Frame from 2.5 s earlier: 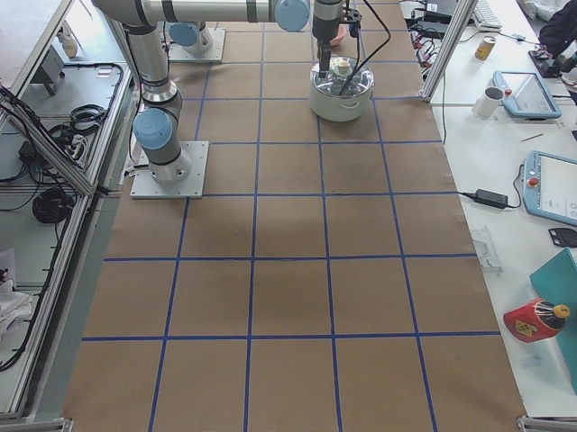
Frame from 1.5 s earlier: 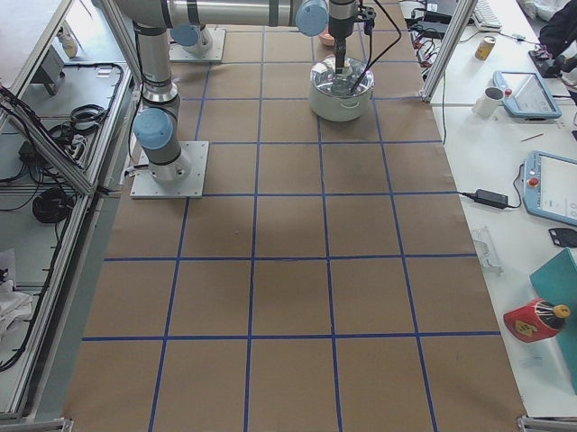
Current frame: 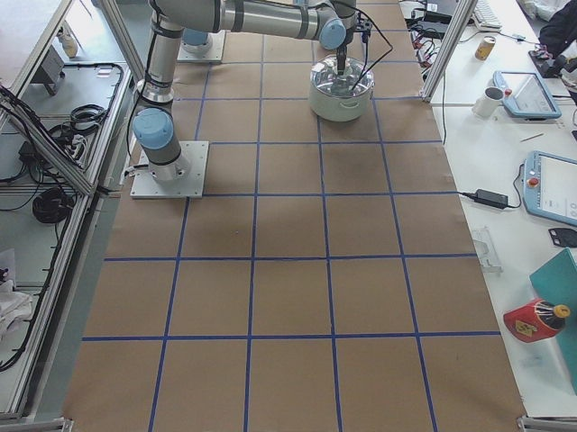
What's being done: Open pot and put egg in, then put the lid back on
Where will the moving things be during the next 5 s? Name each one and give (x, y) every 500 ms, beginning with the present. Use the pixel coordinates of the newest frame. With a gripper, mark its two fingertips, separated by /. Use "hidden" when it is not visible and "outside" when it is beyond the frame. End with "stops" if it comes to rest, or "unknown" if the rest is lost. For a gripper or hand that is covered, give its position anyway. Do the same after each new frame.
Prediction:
glass pot lid: (342, 77) (342, 77) (342, 76) (341, 73) (341, 70) (343, 74) (347, 86) (351, 96) stops
robot's left gripper: (336, 13)/(340, 23) (330, 23)/(335, 32) (330, 28)/(334, 37) (328, 32)/(333, 42) (327, 34)/(332, 44) (327, 38)/(331, 45) (328, 38)/(331, 43) (324, 17)/(327, 22) (329, 3)/(331, 8) (338, 23)/(340, 28) (345, 52)/(346, 57)
robot's right gripper: (342, 60)/(341, 76) (342, 64)/(341, 76) (341, 66)/(340, 75) (341, 64)/(341, 73) (338, 59)/(339, 68) (341, 59)/(342, 69) (345, 74)/(348, 83) (347, 83)/(351, 94) stops

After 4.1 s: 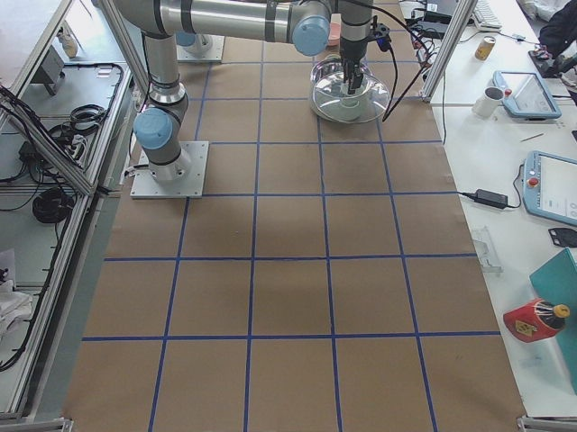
robot's left gripper: (330, 6)/(332, 11) (342, 30)/(343, 35) (344, 56)/(345, 62) (340, 72)/(341, 79) (339, 80)/(340, 86) (336, 86)/(336, 92) (336, 88)/(336, 94) (335, 90)/(336, 97) (337, 86)/(337, 96) (338, 70)/(338, 83) (331, 31)/(332, 43)

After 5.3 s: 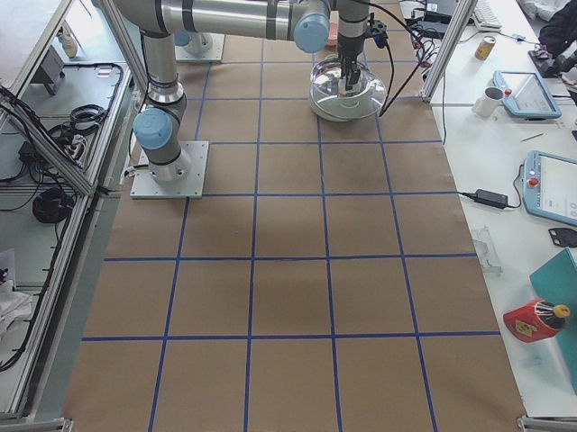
glass pot lid: (348, 93) (345, 83) (341, 72) (340, 69) (339, 71) (339, 73) stops
robot's left gripper: outside/(324, 7) outside stops
robot's right gripper: (345, 79)/(348, 89) (339, 63)/(342, 73) (338, 57)/(340, 66) (336, 58)/(338, 67) (335, 62)/(337, 70) (335, 63)/(337, 71) (335, 65)/(337, 73) (335, 65)/(338, 73) (338, 66)/(340, 74) stops

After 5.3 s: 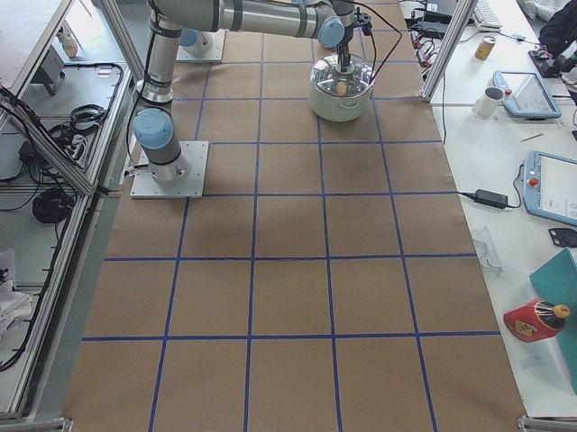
robot's right gripper: (341, 65)/(344, 73) (341, 66)/(343, 74) (341, 65)/(343, 73) (340, 66)/(343, 74) (340, 66)/(342, 74) (340, 66)/(342, 74) (340, 67)/(343, 75) (340, 66)/(343, 75) (337, 54)/(342, 69) (331, 52)/(334, 66) (323, 49)/(324, 65)

